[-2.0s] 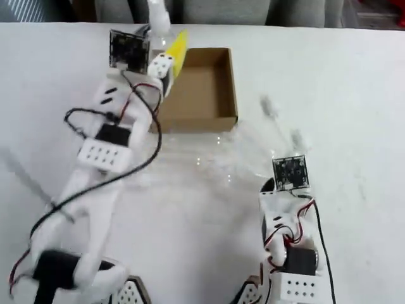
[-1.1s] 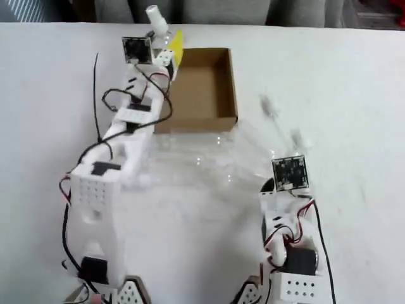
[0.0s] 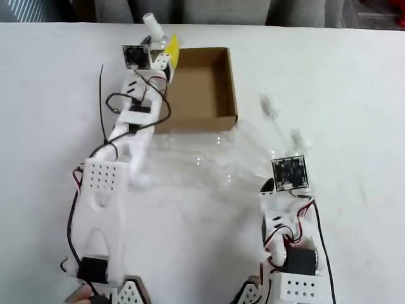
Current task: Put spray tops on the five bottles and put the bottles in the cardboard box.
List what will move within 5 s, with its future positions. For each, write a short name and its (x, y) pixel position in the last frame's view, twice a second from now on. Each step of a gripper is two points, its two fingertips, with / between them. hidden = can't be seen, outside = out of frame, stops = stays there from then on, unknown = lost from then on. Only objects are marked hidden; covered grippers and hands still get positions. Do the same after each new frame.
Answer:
left gripper: (150, 35)/(176, 34) (152, 35)/(179, 35) (149, 40)/(187, 45) (147, 43)/(186, 45) (142, 47)/(182, 48) (136, 64)/(170, 64) (111, 106)/(142, 110) (88, 148)/(116, 155) (88, 167)/(109, 168) (96, 179)/(106, 181) (96, 179)/(106, 181)
right gripper: (273, 179)/(279, 178) (273, 179)/(279, 178) (273, 179)/(279, 178) (272, 179)/(278, 178) (271, 179)/(278, 178) (271, 179)/(278, 178) (271, 179)/(277, 178) (271, 176)/(278, 175) (270, 153)/(280, 152) (248, 115)/(263, 110) (223, 95)/(244, 87)

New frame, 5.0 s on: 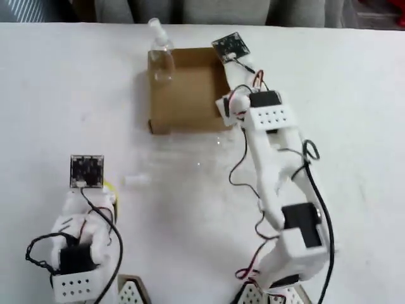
clear bottle with spray top: (161, 52) (161, 52) (166, 53) (163, 60) (157, 70) (159, 73) (161, 77) (165, 81) (169, 82) stops
cardboard box: (193, 91) (193, 91) (195, 91) (193, 100) (189, 110) (190, 113) (191, 115) (195, 118) (198, 120) stops
clear plastic bottle: (176, 165) (176, 165) (176, 166) (172, 175) (168, 186) (168, 189) (168, 191) (168, 193) (170, 195) stops
white spray top: (152, 181) (152, 181) (152, 182) (149, 195) (144, 210) (143, 212) stops
clear plastic bottle: (194, 142) (194, 142) (194, 144) (195, 153) (195, 164) (196, 167) (196, 169) (196, 171) stops
clear plastic bottle: (244, 168) (244, 168) (244, 169) (244, 177) (245, 186) (246, 189) (246, 191) stops
clear plastic bottle: (258, 146) (258, 146) (259, 147) (265, 153) (270, 159) (272, 161) (274, 163) (278, 166) (280, 169) stops
right gripper: (223, 95)/(244, 87) (220, 96)/(241, 88) (223, 98)/(237, 93) (225, 106)/(234, 103) (225, 115)/(233, 113) (227, 118)/(234, 116) (228, 119)/(235, 117) (232, 121)/(239, 120) (235, 124)/(243, 123) (236, 117)/(249, 115) (241, 107)/(260, 106)

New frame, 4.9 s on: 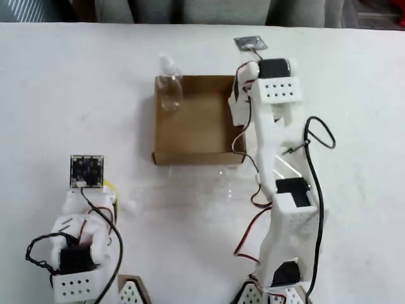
left gripper: (96, 179)/(106, 181) (96, 179)/(106, 181) (94, 176)/(107, 184) (92, 168)/(111, 189) (108, 159)/(126, 193) (153, 174)/(153, 212) (177, 173)/(178, 208) (183, 175)/(184, 204) (188, 180)/(189, 211) (188, 185)/(188, 216) (189, 189)/(187, 221)
right gripper: (236, 106)/(254, 105) (263, 111)/(283, 110) (302, 168)/(320, 174) (337, 219)/(351, 230) (342, 243)/(353, 254) (343, 253)/(351, 264) (334, 255)/(341, 266) (333, 254)/(340, 265) stops

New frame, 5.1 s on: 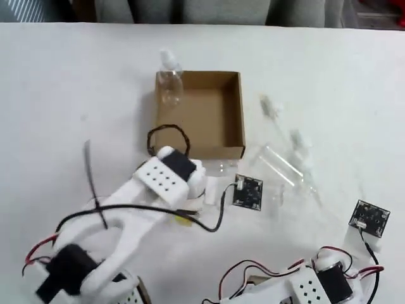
clear plastic bottle: (171, 199) (135, 191) (64, 189) (8, 190) hidden hidden hidden hidden hidden hidden hidden
left gripper: (189, 190)/(187, 222) (146, 170)/(155, 199) (61, 163)/(85, 175) (0, 171)/(25, 170) outside outside outside outside outside outside outside
right gripper: (331, 253)/(339, 264) (330, 252)/(338, 263) (322, 237)/(334, 245) (288, 215)/(304, 216) (227, 210)/(242, 202) (167, 206)/(179, 188) (131, 205)/(144, 184) (122, 212)/(134, 191) (122, 215)/(133, 195) (123, 214)/(132, 199) (124, 212)/(130, 201)

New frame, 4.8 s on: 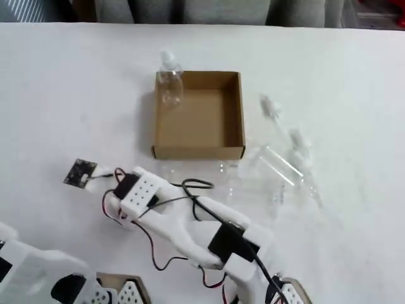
clear plastic bottle: hidden hidden (27, 161) (105, 163) (130, 160) (142, 155) (153, 150) stops
white spray top: (139, 218) (139, 217) (162, 189) (216, 135) (215, 104) (199, 77) (184, 51) (171, 48) (159, 52) (149, 58) (151, 75)
left gripper: outside outside (3, 132)/(37, 131) (89, 133)/(127, 137) (115, 133)/(154, 138) (127, 133)/(164, 137) (138, 132)/(174, 137) (140, 132)/(175, 137) (140, 132)/(174, 138) stops
right gripper: (123, 213)/(130, 202) (124, 211)/(130, 200) (149, 182)/(158, 174) (204, 139)/(223, 131) (200, 106)/(225, 99) (182, 76)/(210, 70) (164, 46)/(196, 41) (152, 43)/(183, 38) (140, 47)/(169, 41) (132, 54)/(159, 48) (135, 71)/(159, 65)

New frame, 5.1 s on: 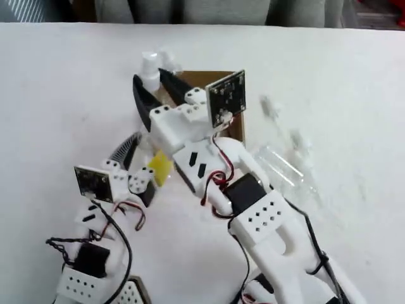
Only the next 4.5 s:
clear plastic bottle: (154, 150) (153, 151) (153, 151) (154, 151) (154, 151) (155, 151) (156, 151) (155, 146) (153, 141) (153, 137)
white spray top: (151, 79) (144, 106) (146, 115) (149, 117) (149, 118) (148, 120) (148, 121) (147, 120) stops
left gripper: (140, 132)/(172, 139) (138, 133)/(171, 139) (138, 133)/(171, 139) (139, 133)/(173, 139) (140, 133)/(173, 139) (140, 133)/(173, 139) (140, 133)/(173, 139) (139, 128)/(173, 135) (136, 121)/(173, 129) (134, 116)/(173, 125)
right gripper: (135, 75)/(159, 68) (128, 103)/(149, 95) (132, 114)/(152, 106) (136, 116)/(155, 109) (139, 117)/(161, 109) (156, 115)/(183, 105) (173, 113)/(206, 101) (216, 139)/(247, 131) (267, 173)/(292, 169) (307, 200)/(329, 199)

